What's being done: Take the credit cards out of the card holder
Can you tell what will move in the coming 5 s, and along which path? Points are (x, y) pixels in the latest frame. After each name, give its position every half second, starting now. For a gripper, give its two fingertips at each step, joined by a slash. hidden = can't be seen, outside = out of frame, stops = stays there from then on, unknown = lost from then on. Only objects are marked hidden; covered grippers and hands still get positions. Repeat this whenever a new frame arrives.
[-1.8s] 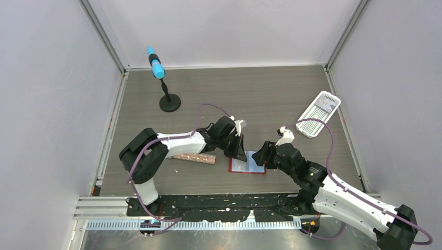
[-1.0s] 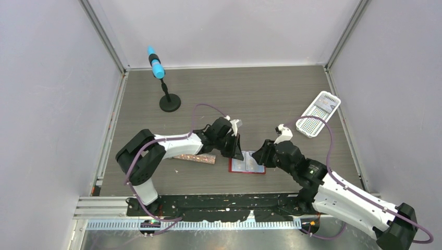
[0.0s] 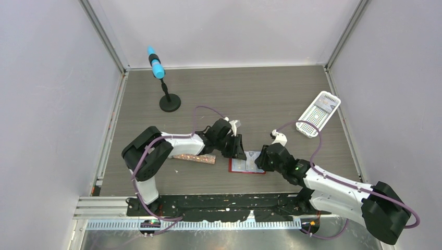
silver credit card: (252, 162) (252, 162) (252, 162) (252, 162) (252, 161) (249, 160) (243, 157) (238, 158) (235, 168) (235, 174) (235, 172)
robot's left gripper: (241, 158)/(246, 158) (243, 157)/(248, 158) (245, 159)/(247, 159) (246, 159)/(248, 158) (247, 159)/(248, 159) (243, 157)/(244, 157) (237, 153)/(238, 153) (231, 155)/(232, 156) (231, 166)/(231, 166) (231, 170)/(231, 170) (227, 166)/(231, 169)
robot's right gripper: (256, 161)/(260, 162) (255, 161)/(259, 162) (255, 161)/(259, 162) (255, 161)/(259, 161) (255, 161)/(259, 161) (256, 161)/(259, 161) (257, 160)/(260, 161) (253, 149)/(257, 148) (244, 164)/(248, 159) (240, 169)/(242, 165) (241, 168)/(241, 167)

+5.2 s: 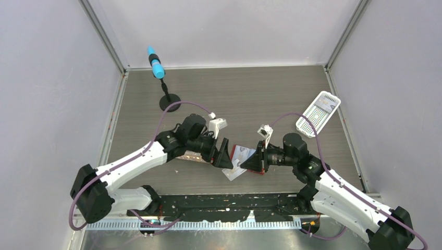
silver credit card: (235, 170) (246, 144) (294, 117) (317, 109) (324, 105) (326, 102) (326, 101) (327, 100) (327, 101) (327, 102) (325, 104)
robot's left gripper: (222, 159)/(233, 166) (201, 144)/(218, 155) (180, 145)/(198, 157) (180, 147)/(198, 160) stops
robot's right gripper: (241, 165)/(241, 165) (253, 142)/(253, 142) (297, 114)/(298, 114) (323, 109)/(324, 110) (330, 105)/(330, 105) (333, 99)/(333, 100) (331, 102)/(332, 102) (333, 100)/(333, 101) (332, 100)/(333, 102) (333, 102)/(335, 105) (334, 103)/(337, 107)

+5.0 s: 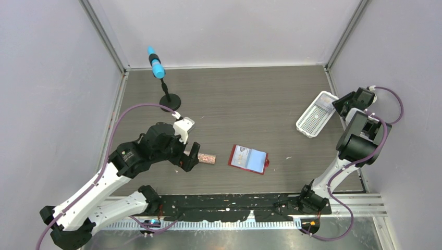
robot's left gripper: (181, 148)/(198, 161) (180, 147)/(198, 160) (173, 143)/(193, 155) (170, 142)/(190, 153) (196, 153)/(211, 160) (210, 150)/(224, 154) (212, 152)/(224, 156) (227, 159)/(230, 160) (236, 158)/(237, 158) stops
robot's right gripper: (334, 103)/(337, 107) (334, 103)/(337, 108) (328, 97)/(332, 102) (291, 113)/(295, 116) (258, 148)/(262, 149) (244, 158)/(249, 159) (244, 160)/(249, 161) (247, 160)/(251, 160) (248, 159)/(251, 159) stops

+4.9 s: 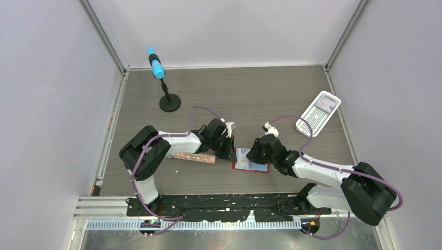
silver credit card: (243, 158) (243, 158) (243, 158) (246, 158) (246, 159) (247, 159) (247, 159) (248, 159) (252, 157) (258, 153) (254, 148)
robot's left gripper: (236, 160)/(237, 160) (236, 160)/(237, 160) (236, 160)/(236, 160) (236, 160)/(236, 160) (236, 160)/(237, 160) (236, 160)/(237, 160) (236, 160)/(237, 160) (236, 160)/(237, 160) (236, 160)/(237, 160) (235, 160)/(237, 160) (238, 150)/(245, 150)
robot's right gripper: (247, 156)/(251, 156) (247, 157)/(251, 158) (248, 156)/(249, 156) (251, 155)/(251, 156) (250, 156)/(251, 156) (251, 156)/(252, 156) (251, 156)/(251, 156) (251, 156)/(252, 156) (254, 158)/(255, 158) (262, 152)/(263, 152) (259, 147)/(260, 147)

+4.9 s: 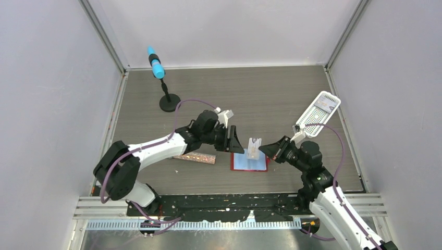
silver credit card: (254, 148) (251, 148) (250, 151) (242, 164) (238, 170) (238, 170) (238, 169) (240, 155) (261, 126) (300, 116) (322, 109)
robot's left gripper: (236, 151)/(244, 151) (245, 151)/(249, 150) (247, 153)/(247, 153) (238, 168)/(238, 168) (235, 173)/(235, 173) (235, 173)/(236, 173) (236, 172)/(237, 172) (224, 159)/(235, 167) (196, 146)/(214, 156) (173, 146)/(193, 158) (172, 147)/(192, 158)
robot's right gripper: (260, 148)/(260, 148) (256, 147)/(257, 147) (254, 151)/(255, 151) (252, 157)/(256, 154) (249, 162)/(251, 159) (247, 162)/(249, 160) (247, 163)/(247, 162) (248, 151)/(249, 151) (268, 126)/(268, 126) (310, 113)/(311, 114) (332, 113)/(332, 114)

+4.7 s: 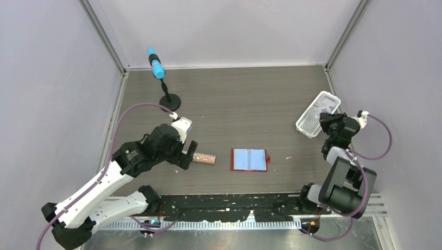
silver credit card: (319, 112) (326, 106) (331, 102) (329, 103) (327, 104) (328, 105) (329, 106) (328, 106) hidden hidden hidden
robot's right gripper: (323, 114)/(323, 114) (337, 108)/(337, 109) (337, 106)/(337, 106) (336, 105)/(336, 106) (334, 105)/(335, 109) (332, 106)/(334, 111) (334, 105)/(337, 111) (331, 102)/(333, 105) (322, 106)/(323, 107) (320, 109)/(321, 110) (321, 112)/(321, 112)

